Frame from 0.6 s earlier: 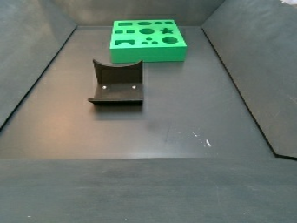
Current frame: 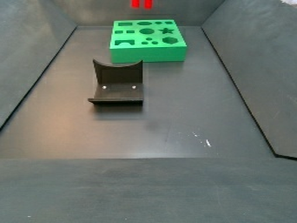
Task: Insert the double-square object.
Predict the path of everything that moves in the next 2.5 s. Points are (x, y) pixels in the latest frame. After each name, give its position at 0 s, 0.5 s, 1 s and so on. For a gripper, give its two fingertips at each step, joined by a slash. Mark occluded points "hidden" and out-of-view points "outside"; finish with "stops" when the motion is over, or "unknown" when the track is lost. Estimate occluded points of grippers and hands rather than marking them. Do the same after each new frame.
red two-pronged double-square peg: (142, 2) (133, 6) (125, 12) (124, 16) (124, 19) (121, 21)
robot gripper: outside (119, 1)/(142, 2) (113, 10)/(136, 11) (113, 15)/(136, 15) (113, 18)/(136, 18) (110, 20)/(132, 20)

